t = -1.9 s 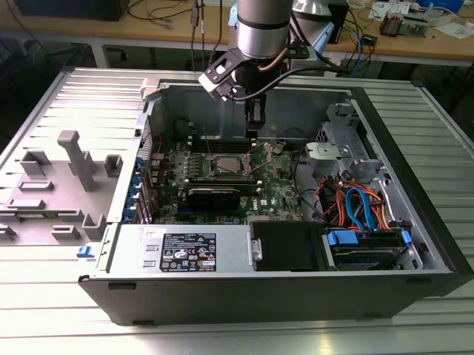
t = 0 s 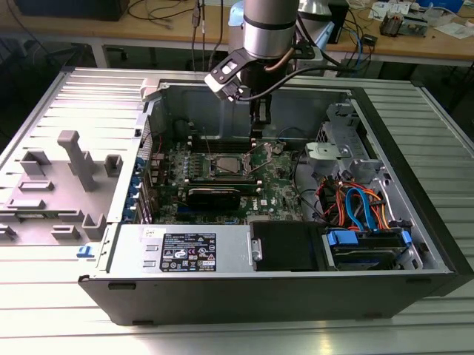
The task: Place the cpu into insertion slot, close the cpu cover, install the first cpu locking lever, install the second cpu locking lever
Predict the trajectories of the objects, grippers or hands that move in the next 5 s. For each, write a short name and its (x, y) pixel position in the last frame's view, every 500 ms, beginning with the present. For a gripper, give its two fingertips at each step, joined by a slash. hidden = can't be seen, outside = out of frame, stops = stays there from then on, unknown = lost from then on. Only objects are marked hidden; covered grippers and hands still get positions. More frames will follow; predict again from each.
gripper: (255, 137)/(255, 137) (256, 137)/(256, 137) (257, 137)/(257, 137) (258, 137)/(258, 137) (259, 137)/(259, 137) (259, 137)/(259, 137) (260, 137)/(260, 137) (260, 137)/(260, 137) (260, 137)/(260, 137) (268, 137)/(268, 137) (277, 141)/(277, 141)

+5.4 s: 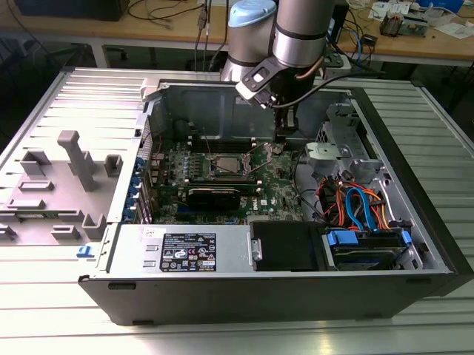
gripper: (279, 141)/(278, 141) (279, 142)/(279, 141) (280, 142)/(280, 142) (280, 145)/(280, 145) (279, 151)/(279, 150) (276, 154)/(276, 153) stops

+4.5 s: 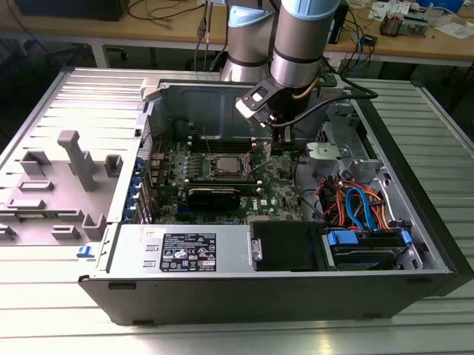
gripper: (275, 154)/(275, 153) (275, 154)/(275, 153) (272, 154)/(272, 153) (270, 153)/(270, 153) (269, 153)/(269, 152) (265, 152)/(265, 152) (263, 152)/(263, 152) stops

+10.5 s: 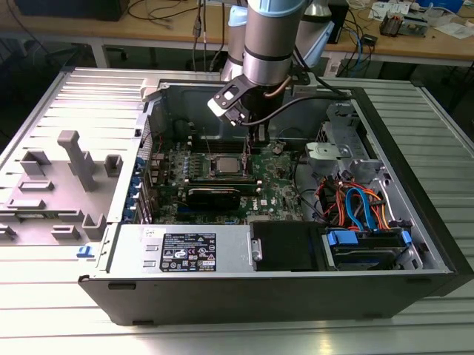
metal CPU cover: (245, 153) (234, 161) (229, 164) stops
gripper: (254, 153)/(254, 152) (252, 153)/(252, 153) (250, 153)/(250, 153) (248, 153)/(248, 153) (247, 153)/(247, 153) (246, 153)/(246, 153) (244, 153)/(244, 153) (238, 153)/(238, 153) (226, 155)/(226, 155) (219, 163)/(219, 163) (219, 162)/(219, 161)

